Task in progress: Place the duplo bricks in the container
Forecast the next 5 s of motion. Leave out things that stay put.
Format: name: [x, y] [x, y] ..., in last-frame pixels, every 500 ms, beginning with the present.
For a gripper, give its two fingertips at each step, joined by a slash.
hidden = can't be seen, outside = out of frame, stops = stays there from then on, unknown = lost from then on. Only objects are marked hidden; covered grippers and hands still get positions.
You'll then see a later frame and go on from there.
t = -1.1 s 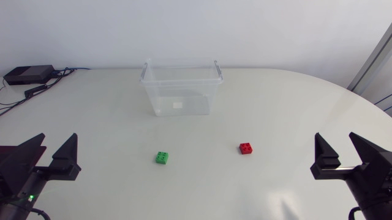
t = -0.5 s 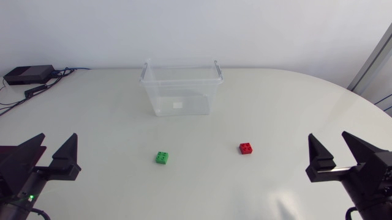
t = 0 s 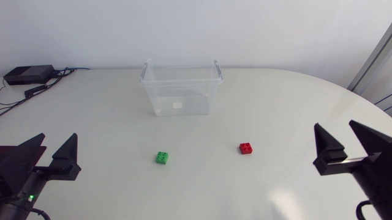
red duplo brick: [246, 149] [246, 149] [246, 149] [246, 149] [246, 149] [249, 144] [252, 139] [258, 126] [259, 90] [257, 92] [240, 86]
green duplo brick: [162, 158] [162, 158] [162, 158] [162, 158] [162, 158] [162, 158] [162, 158] [162, 158] [162, 158] [160, 156] [153, 137]
robot's left gripper: [47, 136]/[82, 137] [51, 136]/[85, 138] [53, 138]/[85, 141] [60, 133]/[88, 137] [85, 118]/[108, 122] [111, 128]/[132, 135] [136, 149]/[157, 159] [146, 152]/[166, 163] [151, 156]/[167, 164] [155, 157]/[165, 161] [150, 149]/[158, 153]
robot's right gripper: [309, 128]/[345, 125] [281, 96]/[313, 93] [251, 117]/[275, 116] [239, 140]/[261, 137] [238, 149]/[258, 145] [240, 151]/[253, 148] [245, 144]/[253, 142] [251, 127]/[259, 125] [251, 91]/[260, 89] [249, 92]/[258, 91] [229, 70]/[237, 68]

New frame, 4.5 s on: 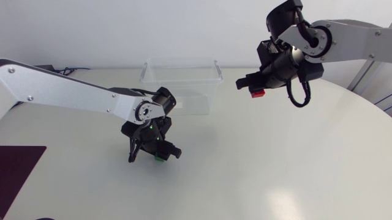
red duplo brick: [257, 92] [240, 86] [222, 80] [205, 75] [194, 92] [190, 100] stops
green duplo brick: [160, 156] [153, 137] [146, 119] [139, 101] [153, 67] hidden [171, 85] [166, 97] stops
robot's left gripper: [155, 157]/[165, 161] [150, 149]/[158, 153] [141, 126]/[150, 129] [134, 103]/[143, 105] [142, 60]/[151, 62] [162, 61]/[170, 63] [156, 67]/[173, 71] [113, 56]/[137, 60] [64, 67]/[96, 72] [39, 91]/[76, 97] [25, 103]/[66, 109]
robot's right gripper: [249, 92]/[258, 91] [229, 70]/[237, 68] [213, 62]/[221, 60] [197, 62]/[212, 58] [208, 60]/[232, 53] [232, 102]/[260, 90] [240, 114]/[267, 100] [265, 101]/[297, 89] [299, 103]/[336, 94] [317, 115]/[357, 108] [319, 122]/[360, 115]

